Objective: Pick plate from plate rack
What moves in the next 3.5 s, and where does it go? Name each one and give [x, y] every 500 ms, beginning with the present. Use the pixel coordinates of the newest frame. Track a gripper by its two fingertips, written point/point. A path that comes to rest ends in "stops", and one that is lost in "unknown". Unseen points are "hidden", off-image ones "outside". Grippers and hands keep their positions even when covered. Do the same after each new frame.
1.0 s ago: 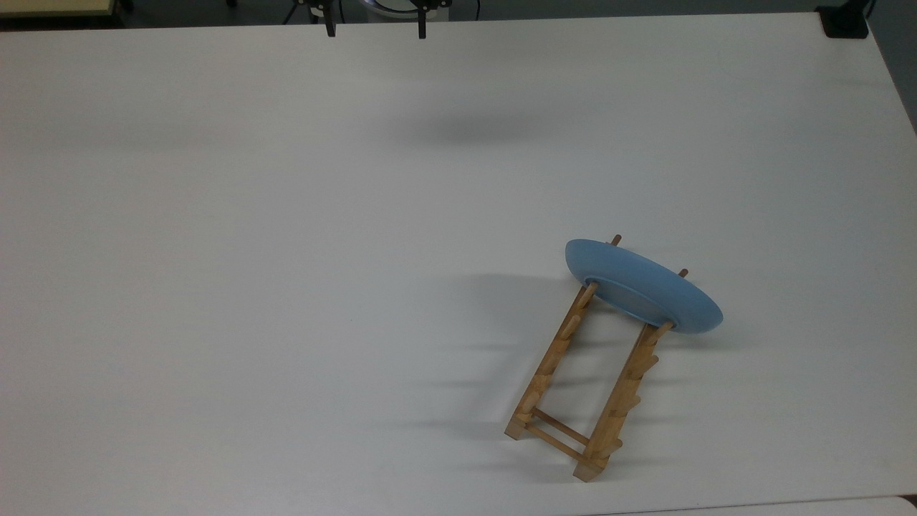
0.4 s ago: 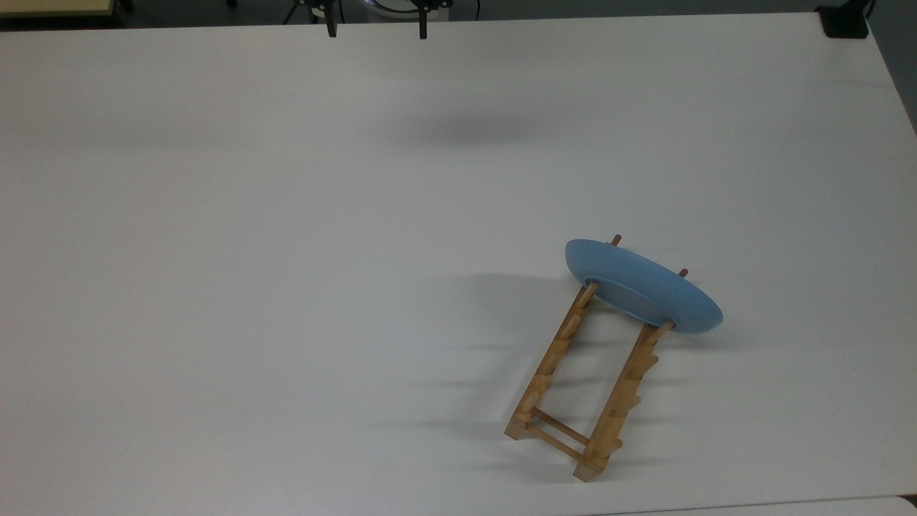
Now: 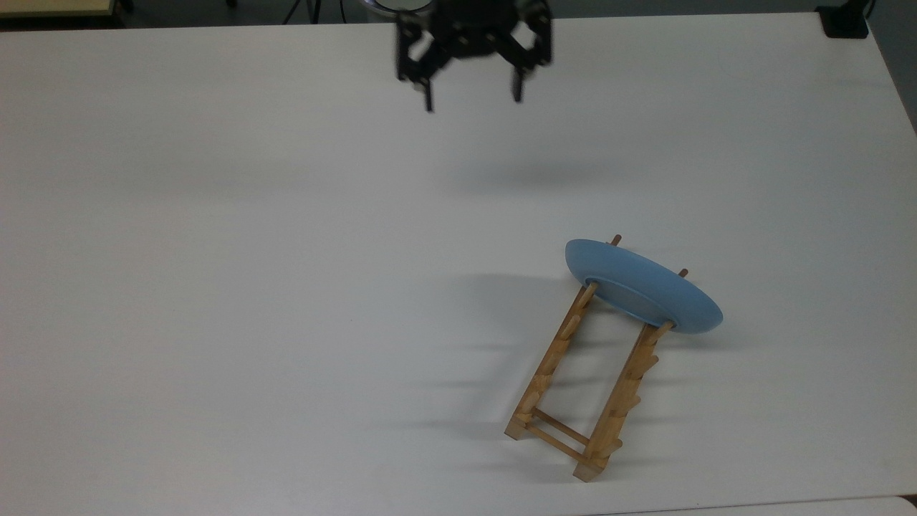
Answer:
blue plate: [643, 287] [643, 287] [643, 287] [645, 285] [627, 251] [517, 199] [421, 141] [407, 153]
gripper: [430, 105]/[510, 99] [543, 209]/[596, 207] [561, 249]/[592, 249] [579, 252]/[585, 251] [560, 222]/[565, 223] [417, 176]/[420, 176] [350, 164]/[353, 163] [337, 190]/[353, 181]

